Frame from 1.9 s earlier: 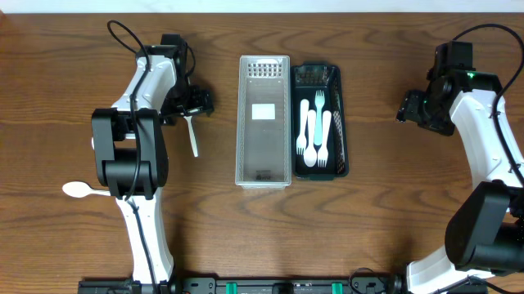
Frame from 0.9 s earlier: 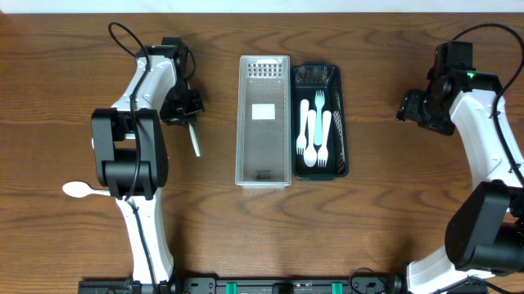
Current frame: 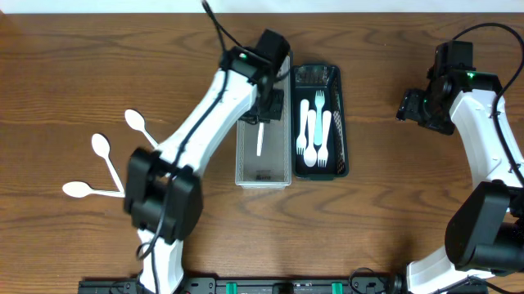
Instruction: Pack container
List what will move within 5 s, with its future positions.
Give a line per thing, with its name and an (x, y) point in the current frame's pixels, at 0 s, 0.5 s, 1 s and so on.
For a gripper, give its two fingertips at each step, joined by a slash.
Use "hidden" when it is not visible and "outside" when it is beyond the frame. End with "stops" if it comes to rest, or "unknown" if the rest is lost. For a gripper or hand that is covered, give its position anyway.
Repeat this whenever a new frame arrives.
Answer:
white plastic spoon: (262, 123) (260, 137) stops
white plastic spoon: (147, 134) (147, 134) (147, 134) (147, 134) (147, 134) (147, 133) (163, 131) (199, 129) (235, 128) (255, 134) (254, 136)
robot's left gripper: (263, 115)/(264, 115) (246, 117)/(270, 121) (116, 96)/(147, 77) (130, 129)/(155, 111) (142, 146)/(166, 129) (144, 142)/(162, 130) (150, 133)/(152, 132) (163, 131)/(164, 130) (247, 102)/(247, 103) (251, 125)/(263, 127) (156, 105)/(183, 97)

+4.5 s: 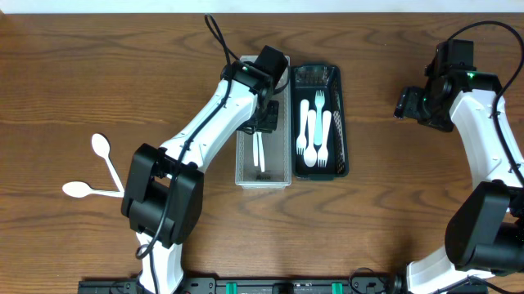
white plastic spoon: (107, 163) (107, 163) (107, 163) (107, 163) (107, 163) (107, 163) (107, 163) (111, 161) (128, 155) (197, 128) (246, 130)
robot's left gripper: (251, 125)/(263, 127) (156, 105)/(183, 97) (72, 145)/(95, 120) (95, 174)/(117, 153) (96, 165)/(119, 146) (95, 164)/(118, 145) (99, 168)/(122, 150) (110, 161)/(113, 158) (114, 155)/(114, 154) (202, 112)/(203, 112) (253, 117)/(254, 118)

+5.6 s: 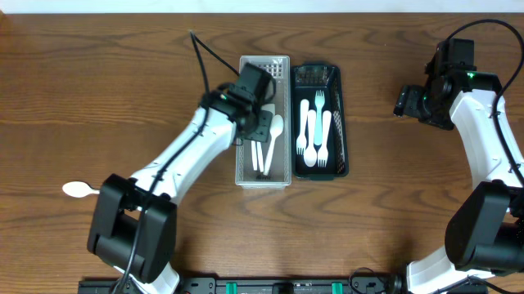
white plastic spoon: (98, 190) (98, 190) (98, 190) (98, 190) (98, 190) (98, 190) (97, 191) (97, 191) (132, 153) (184, 116) (250, 127)
robot's left gripper: (246, 124)/(266, 129) (81, 132)/(116, 98) (65, 208)/(69, 167) (81, 220)/(90, 183) (81, 215)/(92, 180) (84, 210)/(96, 175) (84, 209)/(96, 174) (94, 195)/(96, 189) (101, 195)/(101, 194) (192, 96)/(193, 96) (250, 121)/(252, 122)

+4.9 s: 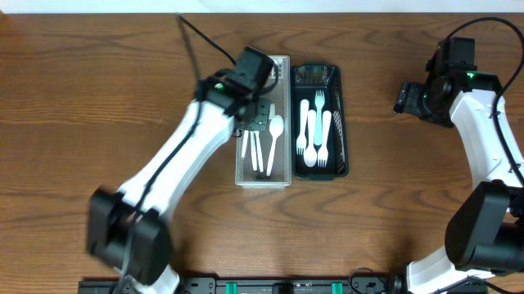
white plastic spoon: (249, 125) (252, 135) stops
robot's left gripper: (249, 115)/(250, 115) (246, 123)/(259, 126) (209, 93)/(245, 97) (132, 74)/(176, 66) (125, 101)/(168, 94) (139, 154)/(185, 156) (134, 158)/(182, 159) stops
robot's right gripper: (400, 104)/(432, 114) (400, 104)/(432, 114) (396, 85)/(434, 94) (379, 60)/(420, 63) (398, 81)/(445, 87) (397, 158)/(443, 167) (395, 174)/(440, 185) (395, 175)/(440, 185) (404, 187)/(450, 196) (390, 159)/(435, 161) (381, 163)/(425, 163)

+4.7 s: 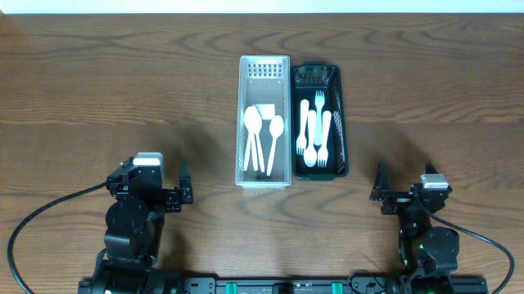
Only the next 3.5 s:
robot's left gripper: (134, 158)/(182, 159) (134, 158)/(182, 159) (134, 158)/(182, 159) (135, 182)/(182, 183) (142, 166)/(187, 165) (137, 167)/(181, 164) stops

